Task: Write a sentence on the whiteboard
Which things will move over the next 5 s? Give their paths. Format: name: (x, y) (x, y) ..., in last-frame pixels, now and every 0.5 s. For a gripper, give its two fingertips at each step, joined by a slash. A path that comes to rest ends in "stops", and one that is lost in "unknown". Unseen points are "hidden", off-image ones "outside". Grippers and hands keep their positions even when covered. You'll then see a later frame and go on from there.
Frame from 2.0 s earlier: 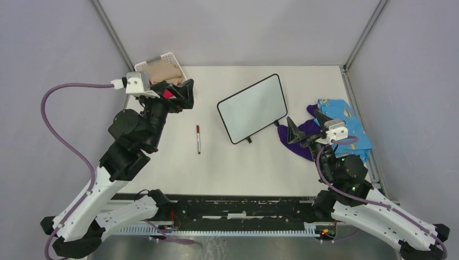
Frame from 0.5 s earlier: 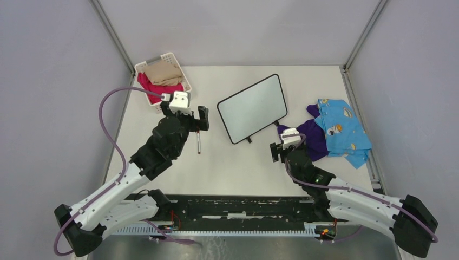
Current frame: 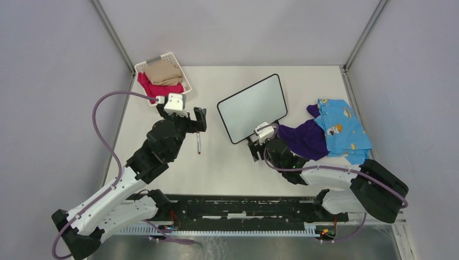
black-framed whiteboard: (252, 108) (252, 108) (252, 108) (252, 108) (248, 110) (244, 111) stops
robot's right gripper: (251, 146)/(266, 137) (245, 142)/(256, 135) (246, 140)/(253, 137) (246, 140)/(250, 138) (243, 141)/(246, 140) (231, 140)/(235, 139) (233, 144)/(246, 138) (262, 143)/(273, 140) (261, 135)/(270, 133) (264, 132)/(268, 131) (265, 135)/(269, 134)

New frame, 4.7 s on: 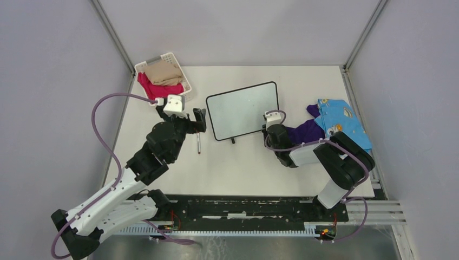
black-framed whiteboard: (243, 111) (243, 111) (244, 111) (244, 113) (242, 118) stops
robot's left gripper: (181, 106)/(204, 109) (182, 107)/(205, 109) (182, 107)/(205, 109) (182, 107)/(205, 109) (182, 107)/(205, 109) (183, 107)/(206, 109) (183, 107)/(206, 109) (177, 108)/(200, 108) (167, 126)/(187, 121) (181, 136)/(199, 131) (189, 137)/(200, 133)
robot's right gripper: (265, 133)/(269, 133) (264, 135)/(273, 134) (265, 131)/(268, 130) (265, 135)/(267, 134) (263, 140)/(265, 139) (262, 142)/(264, 142) (257, 147)/(270, 145) (264, 152)/(277, 148) (270, 155)/(282, 151) (269, 154)/(281, 149) (270, 152)/(282, 147)

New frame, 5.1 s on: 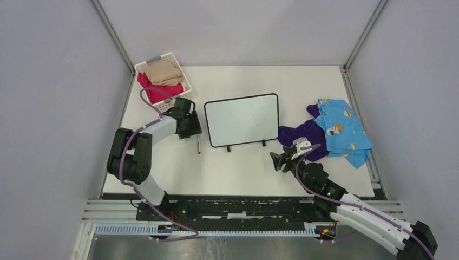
white marker pen: (199, 141) (194, 141) (190, 142) (188, 142) (188, 142) (185, 140) (182, 122) (201, 123) (223, 128) (232, 130) (232, 132)
red marker cap: hidden hidden hidden hidden hidden hidden (176, 105) (198, 107) (221, 110) (230, 112) (231, 115)
robot's left gripper: (190, 136)/(200, 133) (186, 135)/(193, 133) (184, 138)/(191, 136) (185, 138)/(190, 137) (186, 137)/(188, 137) (183, 136)/(184, 136) (178, 111)/(179, 111) (199, 110)/(199, 110) (223, 116)/(223, 116) (233, 120)/(233, 121) (232, 122)/(233, 122)
robot's right gripper: (270, 153)/(282, 147) (271, 153)/(283, 148) (271, 153)/(283, 148) (271, 153)/(283, 148) (272, 153)/(283, 148) (272, 150)/(285, 146) (266, 147)/(280, 139) (246, 153)/(254, 139) (235, 144)/(241, 131) (231, 137)/(236, 127) (230, 136)/(230, 134)

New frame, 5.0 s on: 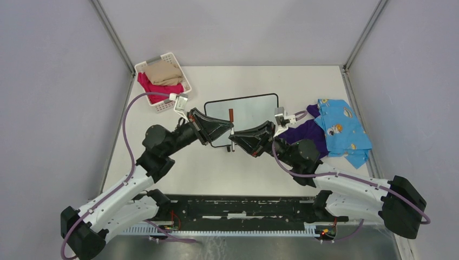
white marker pen: (232, 132) (234, 141) (234, 145) (234, 145) (233, 146) (233, 146) (234, 145) (235, 145) (235, 145) (235, 146) (238, 150)
red marker cap: (231, 115) (230, 127) (229, 131) (228, 130) (228, 129) (227, 129) (227, 129) (227, 128) (226, 128) (224, 125) (217, 117)
robot's left gripper: (232, 122)/(233, 123) (230, 123)/(234, 130) (235, 130)/(236, 134) (235, 131)/(235, 132) (234, 130)/(234, 131) stops
robot's right gripper: (230, 135)/(230, 134) (233, 144)/(233, 144) (233, 147)/(233, 147) (233, 147)/(234, 145) (231, 150)/(235, 136) (229, 146)/(231, 134) (229, 141)/(229, 137) (229, 141)/(230, 139) (229, 144)/(231, 135) (228, 140)/(228, 138) (231, 141)/(231, 141)

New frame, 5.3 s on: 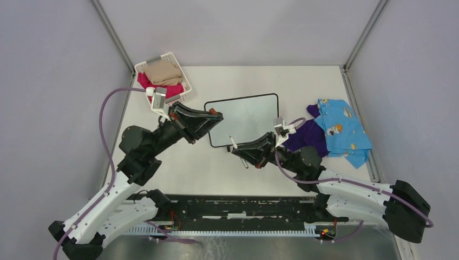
white marker pen: (239, 152) (257, 148) (267, 150) (271, 152) (271, 153) (270, 152) (271, 152) (271, 152) (272, 152) (272, 153) (278, 148)
red marker cap: (214, 113) (191, 113) hidden hidden hidden hidden hidden hidden (184, 150) stops
robot's left gripper: (223, 113)/(223, 114) (200, 111)/(201, 111) (179, 134)/(180, 134) (179, 145)/(180, 145) (182, 148)/(183, 147) (184, 152)/(185, 151) (185, 152)/(185, 152) (184, 153)/(187, 152) (183, 152)/(187, 151) (179, 153)/(191, 148) (171, 132)/(187, 124)
robot's right gripper: (233, 148)/(233, 148) (251, 142)/(251, 142) (266, 149)/(266, 149) (268, 150)/(268, 150) (268, 149)/(268, 149) (267, 149)/(267, 149) (268, 149)/(268, 149) (268, 149)/(268, 149) (269, 148)/(269, 148) (269, 149)/(269, 149) (275, 143)/(275, 143)

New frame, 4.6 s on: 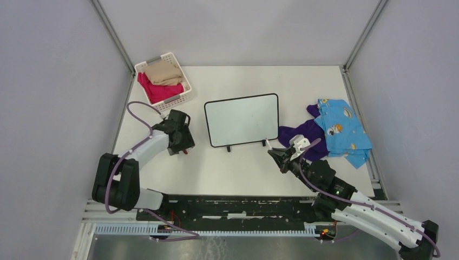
white marker pen: (273, 153) (280, 147) (268, 152) (261, 156) (259, 157) (258, 157) (257, 158) (251, 141) (249, 132) (247, 129) (245, 128)
robot's left gripper: (178, 152)/(191, 146) (172, 127)/(189, 120) (227, 133)/(236, 143) (247, 138)/(253, 150) (253, 141)/(255, 148) (254, 148)/(255, 150) (253, 148)/(254, 149) (239, 129)/(239, 130) (235, 121)/(235, 121) stops
robot's right gripper: (270, 149)/(270, 149) (275, 142)/(275, 142) (263, 148)/(263, 148) (254, 151)/(254, 151) (249, 155)/(249, 155) (250, 154)/(250, 154) (249, 158)/(251, 151) (252, 152)/(257, 137) (251, 140)/(255, 129) (251, 131)/(252, 124) (249, 127)/(249, 124)

